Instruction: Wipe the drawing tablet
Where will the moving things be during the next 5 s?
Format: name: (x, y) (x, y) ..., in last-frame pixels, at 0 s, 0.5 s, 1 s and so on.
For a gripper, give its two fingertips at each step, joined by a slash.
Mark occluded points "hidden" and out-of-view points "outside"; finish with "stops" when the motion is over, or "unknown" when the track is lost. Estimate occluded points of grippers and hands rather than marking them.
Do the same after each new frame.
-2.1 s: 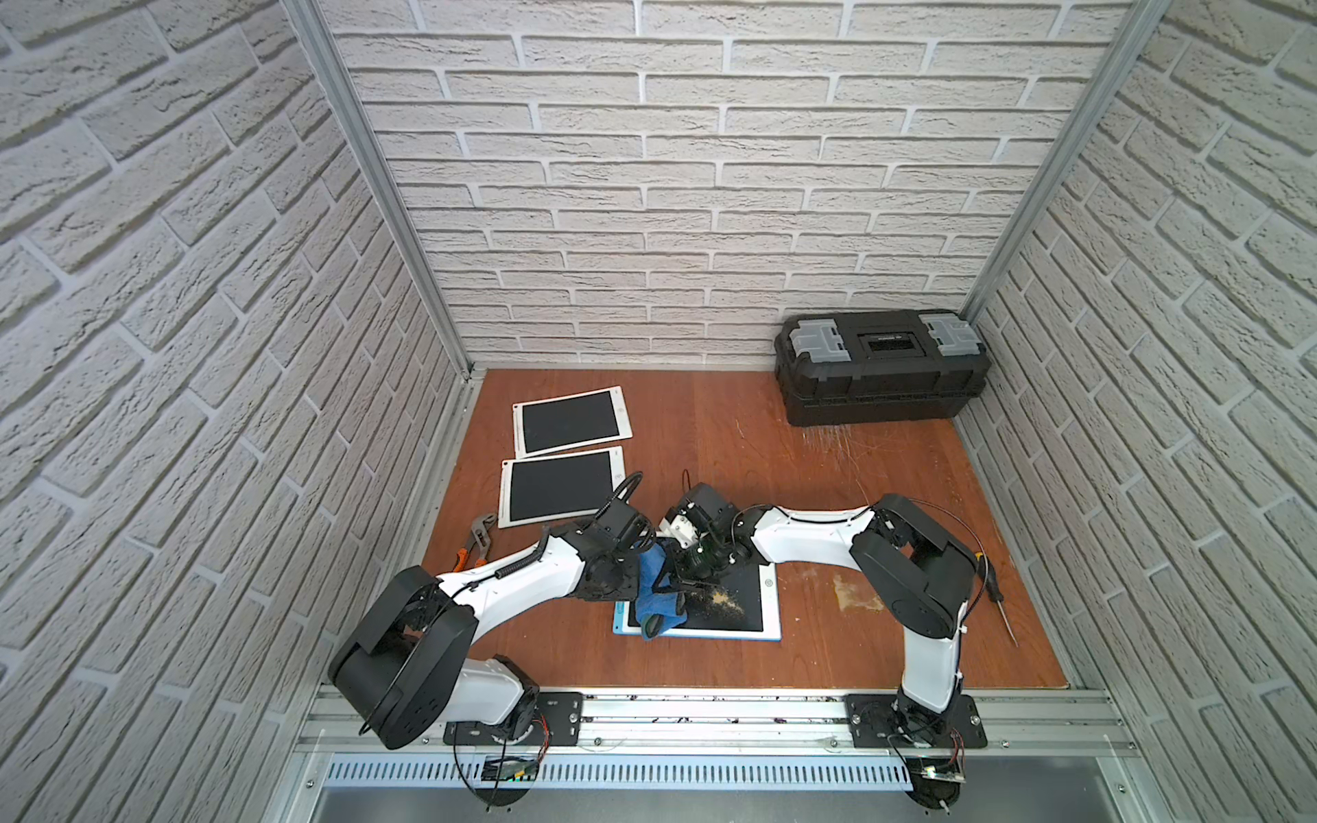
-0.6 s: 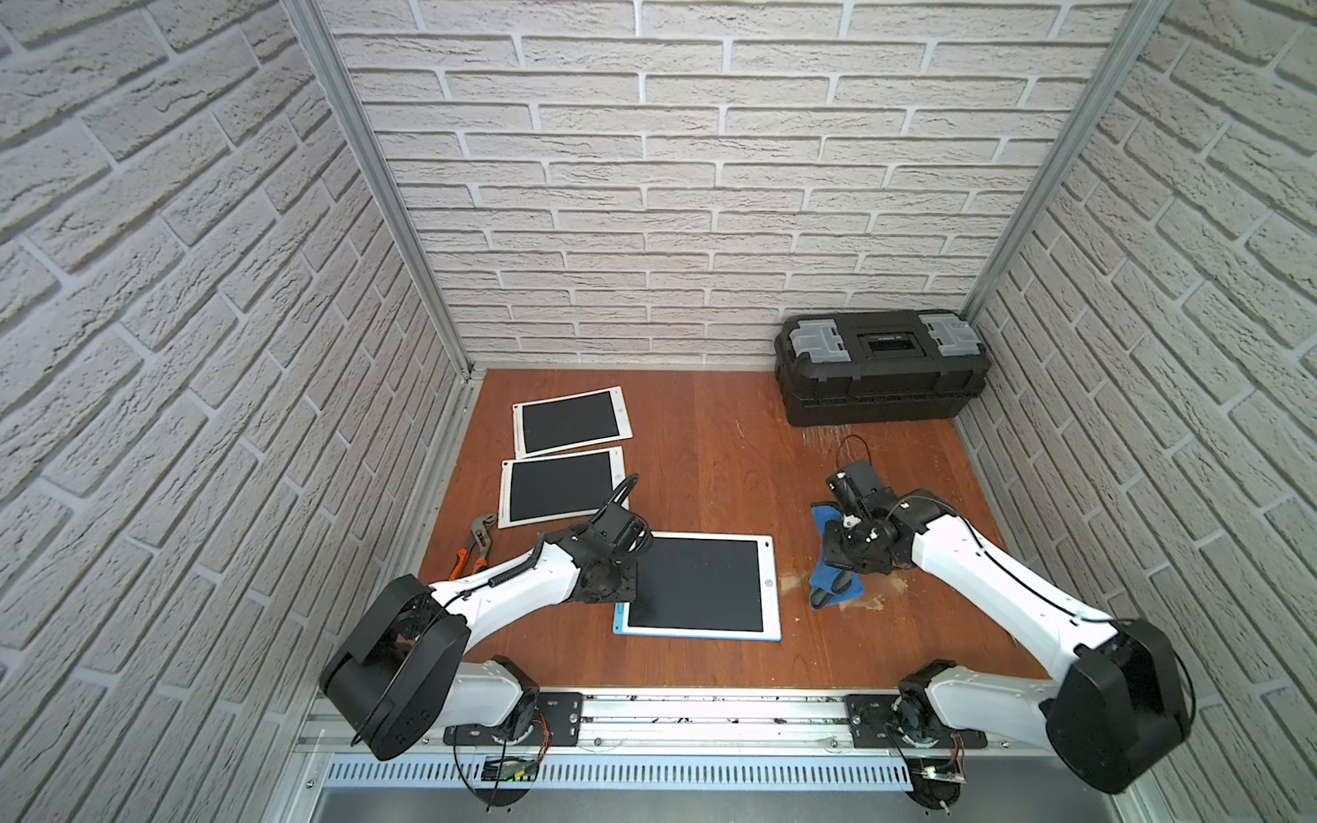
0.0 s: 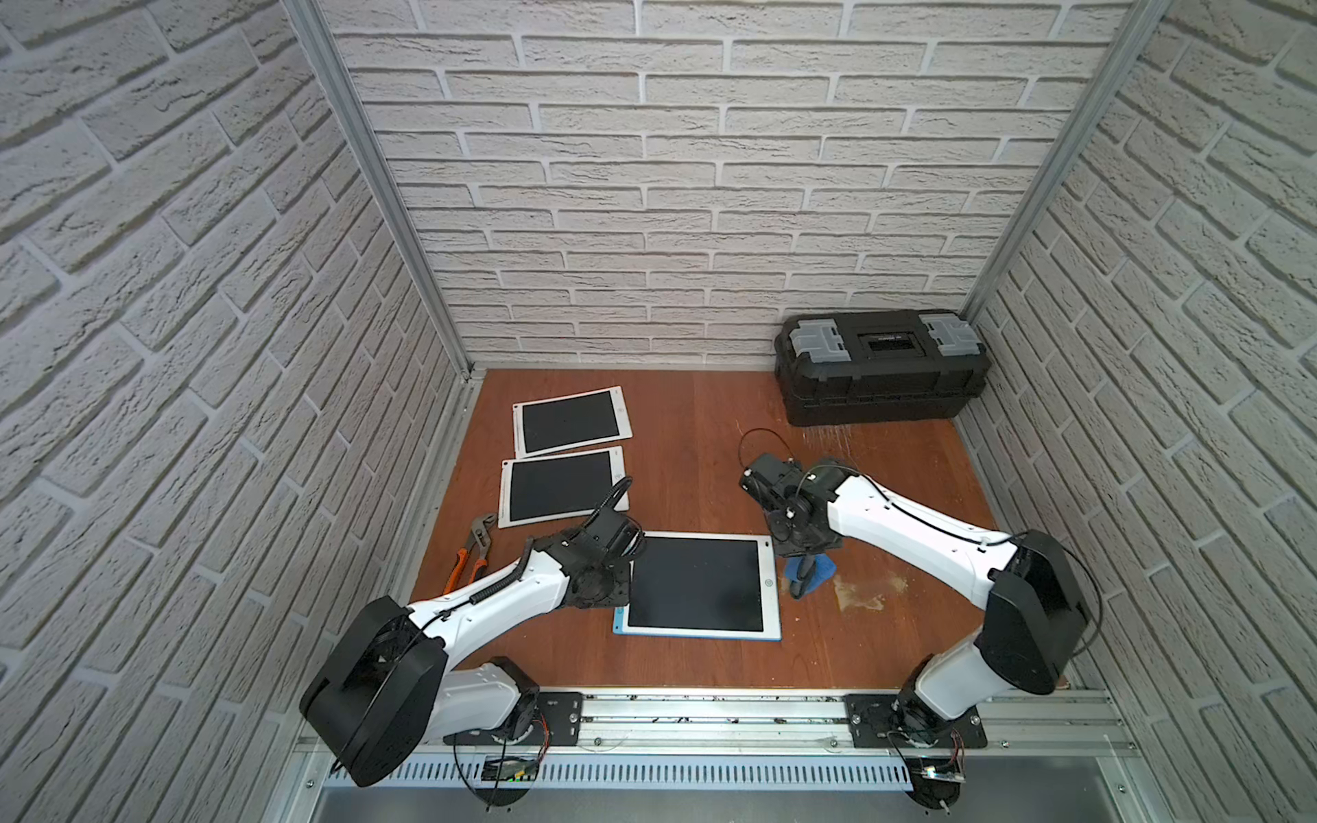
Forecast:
white drawing tablet with blue back: (698, 586) (698, 586) (698, 586) (707, 585) (754, 579) (780, 577) (774, 578) stops
blue cleaning cloth: (809, 570) (743, 568) (678, 566) (679, 567) (760, 564) (783, 564) (769, 565) stops
robot's left gripper: (600, 592)/(623, 590) (599, 589)/(622, 587) (595, 595)/(618, 593) (595, 597)/(618, 595) (600, 593)/(624, 591) (629, 568)/(658, 569) (636, 556)/(676, 561) (677, 542)/(708, 549) (678, 551)/(700, 558) stops
robot's right gripper: (803, 541)/(809, 541) (730, 534)/(735, 533) (670, 539)/(674, 538) (672, 545)/(677, 544) (764, 545)/(768, 544) (808, 544)/(813, 544) (760, 546)/(764, 545) stops

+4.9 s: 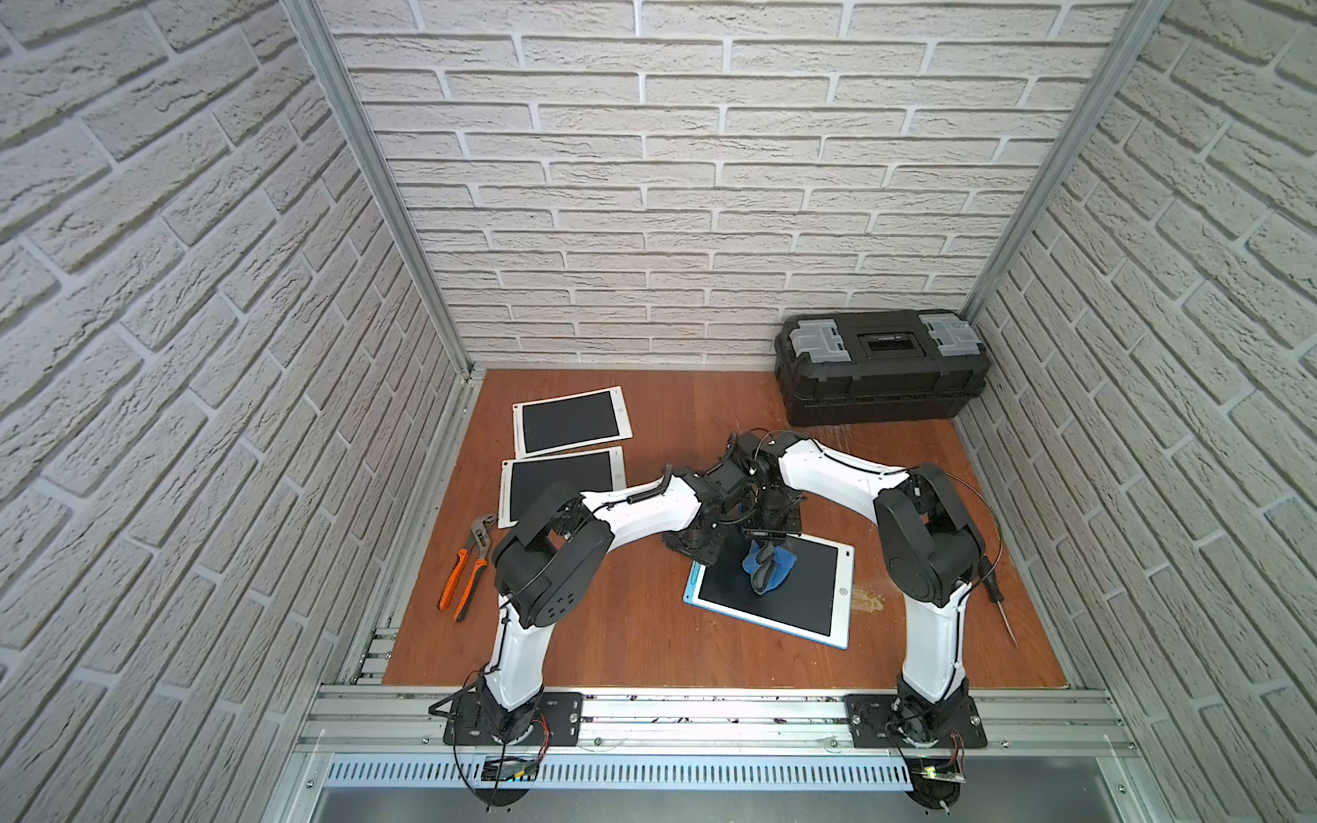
white drawing tablet with blue back: (770, 580) (770, 580) (770, 580) (752, 579) (726, 580) (720, 580) (720, 580) (706, 578) (696, 574) (693, 567) (690, 560)
blue cleaning cloth: (770, 564) (801, 549) (893, 548) (897, 529) (862, 526) stops
robot's left gripper: (681, 555)/(700, 565) (680, 555)/(699, 564) (678, 555)/(697, 564) (665, 555)/(686, 562) (615, 573)/(644, 583) (602, 577)/(639, 577) (604, 586)/(636, 570) (620, 582)/(642, 559) (615, 577)/(635, 553) stops
robot's right gripper: (765, 546)/(770, 546) (801, 543)/(805, 545) (915, 538)/(920, 540) (897, 516)/(917, 522) (825, 493)/(878, 504) (771, 554)/(814, 565) (762, 556)/(800, 572) (751, 547)/(783, 566) (743, 541)/(769, 562) (746, 540)/(770, 557) (747, 524)/(765, 539)

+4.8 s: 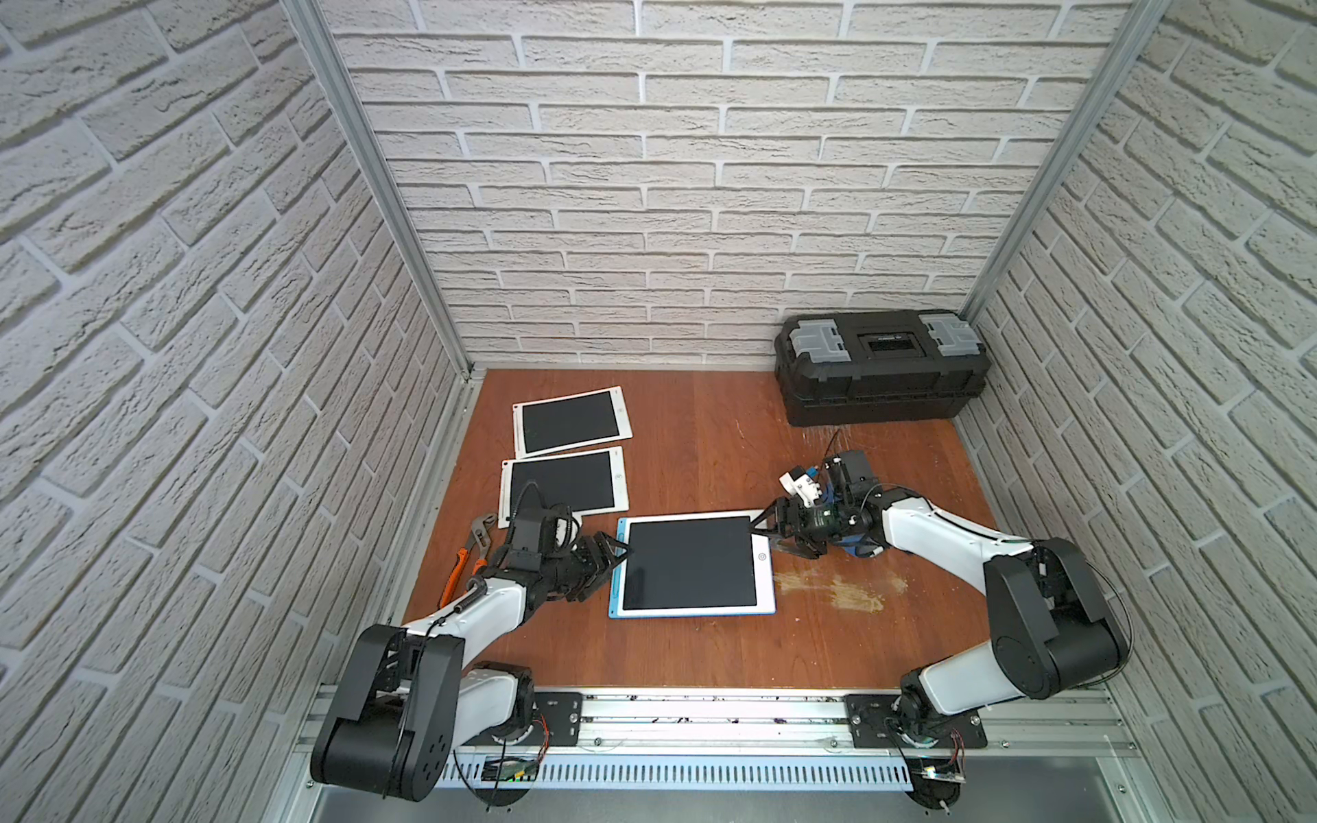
white drawing tablet with blue back: (691, 564) (687, 556) (681, 551) (681, 553) (685, 555) (695, 525) (695, 504) (685, 509) (682, 513) (691, 517) (704, 512)
robot's left gripper: (613, 576)/(633, 552) (611, 576)/(631, 553) (612, 579)/(632, 556) (613, 581)/(633, 557) (613, 581)/(633, 557) (610, 558)/(631, 534) (591, 508)/(595, 489) (607, 507)/(609, 492) (611, 508)/(612, 501) (619, 501)/(619, 500) (698, 482)/(702, 485)
robot's right gripper: (747, 530)/(767, 545) (746, 515)/(761, 530) (746, 522)/(747, 523) (745, 524)/(748, 529) (743, 537)/(746, 539) (766, 511)/(766, 512) (771, 494)/(771, 495) (761, 503)/(761, 504) (760, 504)/(760, 504) (763, 501)/(768, 506) (812, 482)/(847, 494)

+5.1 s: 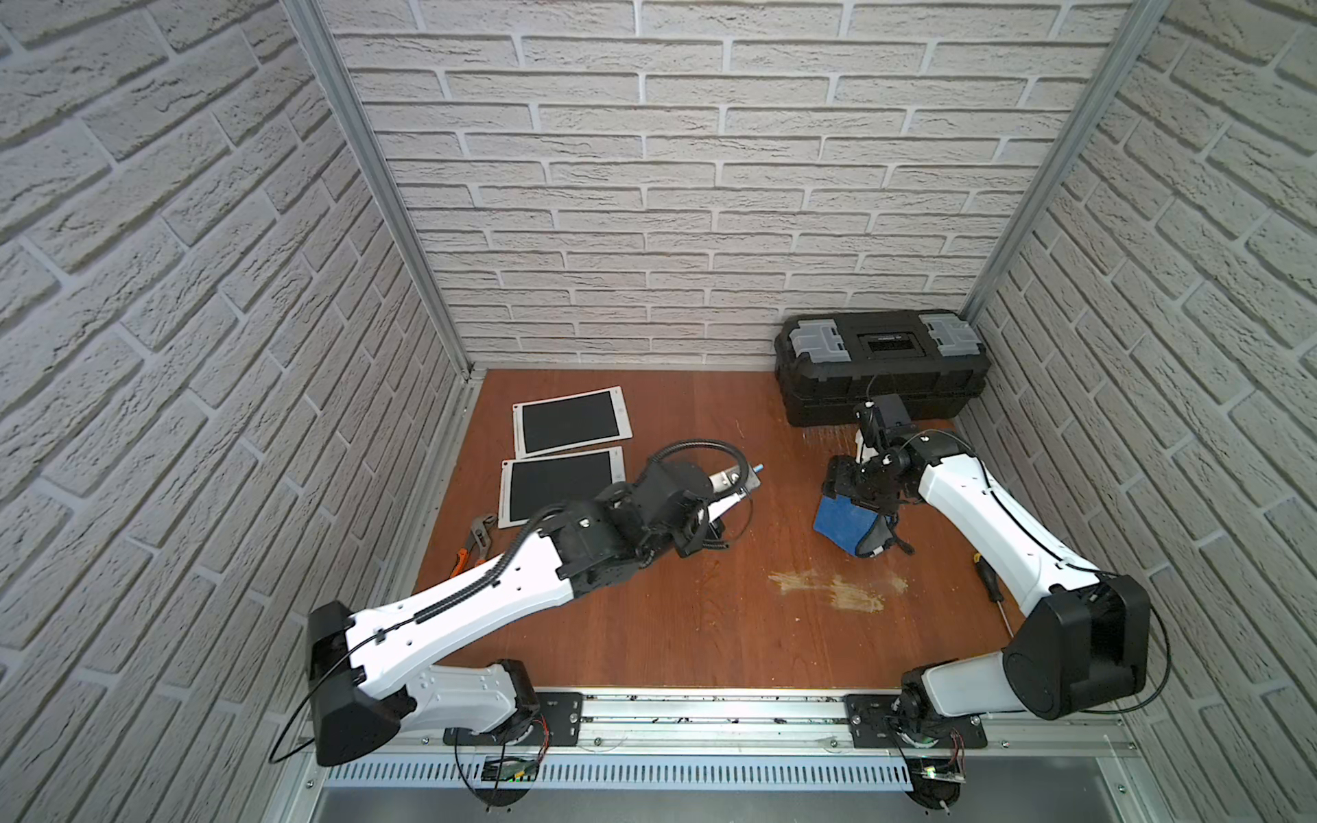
white drawing tablet with blue back: (706, 508) (704, 543) (702, 566) (700, 585) (698, 604) (696, 618) (693, 628) (691, 635) (686, 623) stops
blue cleaning cloth: (854, 527) (854, 518) (850, 514) (812, 505) (774, 496) (743, 523) (694, 586) (673, 648) (739, 588) (707, 616) (697, 614)
robot's left gripper: (710, 489)/(712, 493) (718, 575)/(716, 578) (712, 609)/(710, 611) (706, 611)/(705, 614) (700, 627)/(699, 631) (687, 664)/(685, 668) (685, 667)/(683, 670) stops
robot's right gripper: (825, 488)/(861, 499) (843, 508)/(883, 524) (837, 523)/(874, 540) (844, 526)/(847, 528) (796, 500)/(800, 501) (748, 540)/(752, 538) (706, 592)/(709, 590) (687, 690)/(688, 686) (750, 591)/(753, 591) (723, 629)/(727, 626) (697, 678)/(699, 675)

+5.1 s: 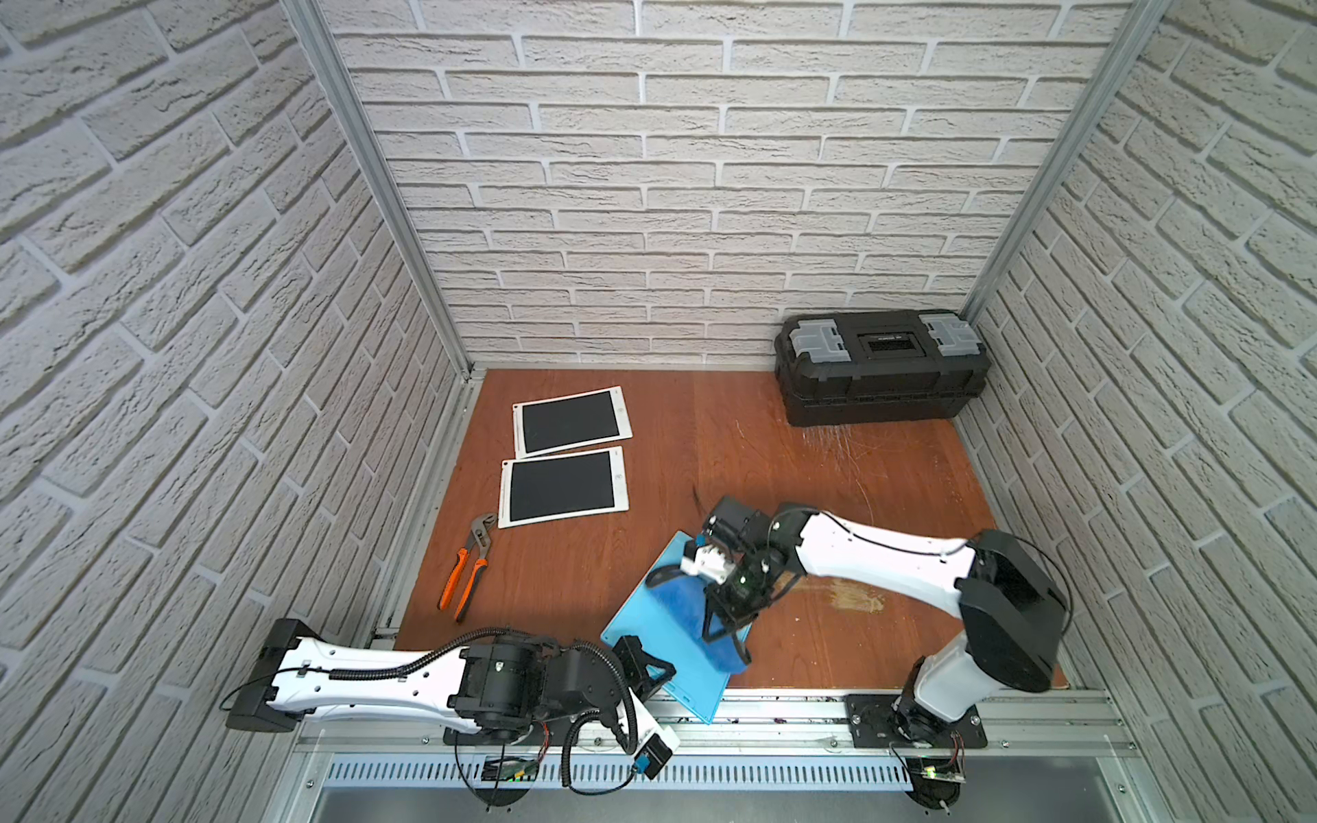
blue cleaning cloth: (698, 611) (698, 516) (661, 613) (705, 567) (724, 530) (692, 555) (724, 557) (737, 531) (722, 560) (702, 558) (740, 573)
robot's right gripper: (707, 637)/(711, 636) (705, 531)/(708, 530) (677, 632)/(679, 629) (692, 586)/(694, 585) (745, 514)/(749, 513) (691, 607)/(693, 604) (705, 626)/(707, 624) (743, 545)/(746, 544) (735, 574)/(739, 573) (716, 571)/(719, 569) (771, 578)/(775, 577)

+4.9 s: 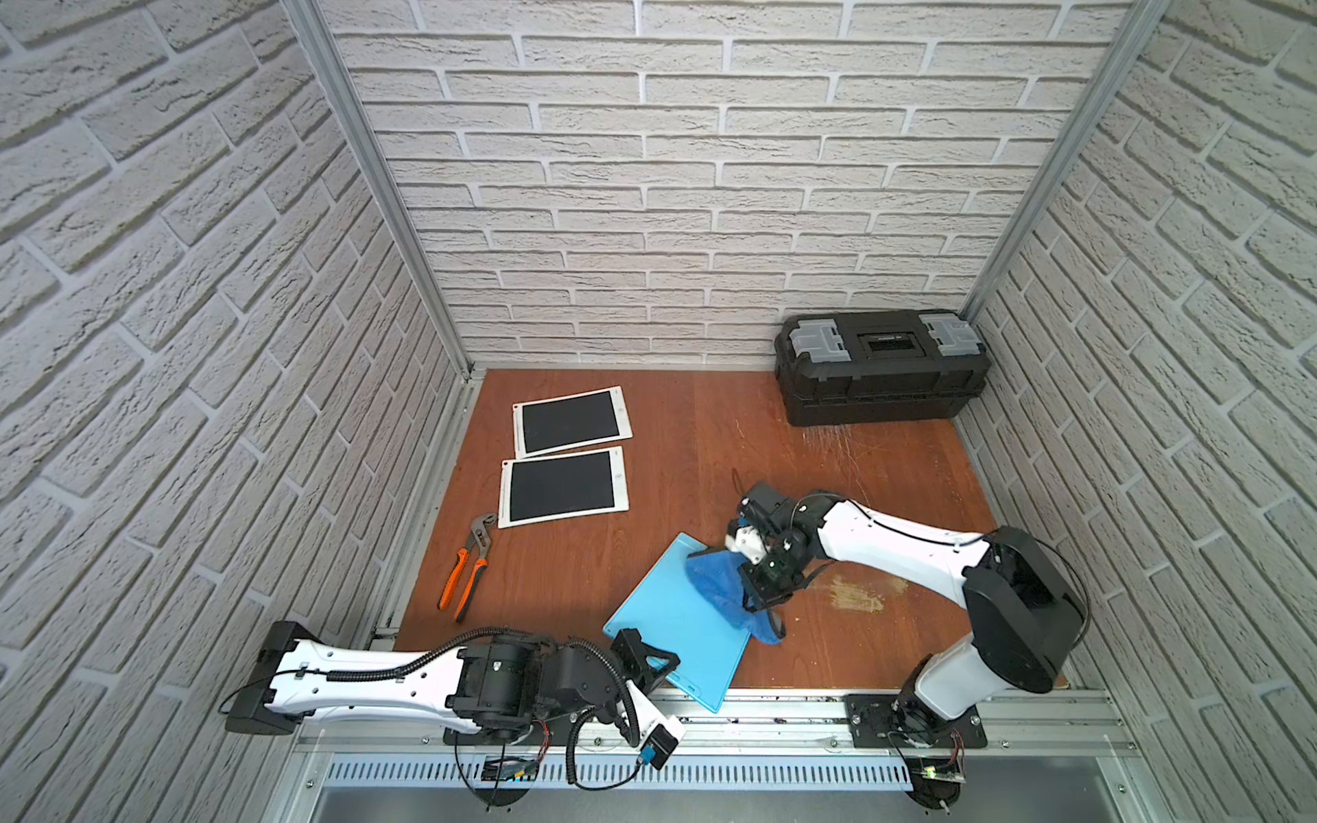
white drawing tablet with blue back: (687, 619) (687, 619) (687, 619) (687, 615) (685, 566) (680, 562) (660, 584) (642, 573) (633, 538) (654, 469) (665, 467)
blue cleaning cloth: (737, 593) (733, 523) (642, 574) (776, 488) (866, 506) stops
robot's left gripper: (678, 657)/(676, 661) (680, 655)/(678, 658) (678, 656)/(676, 659) (679, 650)/(677, 654) (672, 587)/(673, 592) (658, 556)/(661, 560) (635, 573)/(638, 574) (588, 564)/(591, 564) (598, 531)/(602, 532) (575, 454)/(576, 453) (591, 456)/(591, 457)
robot's right gripper: (748, 608)/(751, 607) (739, 532)/(743, 531) (660, 588)/(663, 587) (785, 501)/(789, 501) (869, 508)/(873, 509) (839, 494)/(887, 510) (827, 525)/(871, 535) (755, 556)/(784, 555) (730, 514)/(741, 513) (761, 486)/(764, 486) (751, 466)/(748, 477)

